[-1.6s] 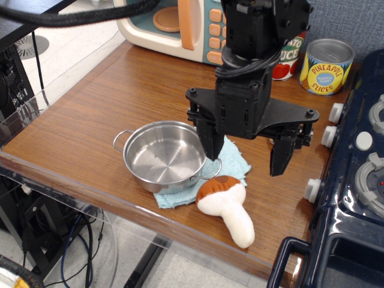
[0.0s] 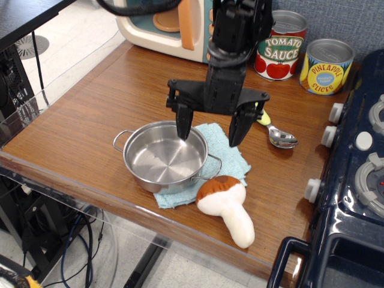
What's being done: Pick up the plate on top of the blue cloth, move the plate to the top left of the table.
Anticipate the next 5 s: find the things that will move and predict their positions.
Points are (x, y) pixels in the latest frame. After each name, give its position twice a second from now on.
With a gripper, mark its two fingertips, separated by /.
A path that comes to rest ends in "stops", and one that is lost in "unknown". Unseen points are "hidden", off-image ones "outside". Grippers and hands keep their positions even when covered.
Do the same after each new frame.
small steel pot: (166, 157) (166, 157) (166, 157) (166, 151) (166, 140) (148, 95) (135, 63) (125, 56) (125, 58) (128, 64) (128, 67)
black robot gripper: (182, 139)/(233, 146) (187, 146)/(226, 152) (191, 153)/(219, 158) (195, 151)/(214, 155) (199, 143)/(209, 146) (180, 98)/(190, 102) (164, 65)/(172, 69) (151, 57)/(159, 60) (149, 59)/(157, 62) (147, 60)/(160, 64) (138, 61)/(168, 70)

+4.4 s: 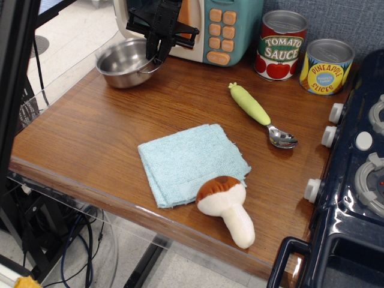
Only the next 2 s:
black robot gripper: (149, 59)/(158, 63) (140, 61)/(166, 69) (136, 58)/(174, 68) (134, 30)/(176, 41) (138, 23)/(181, 34)

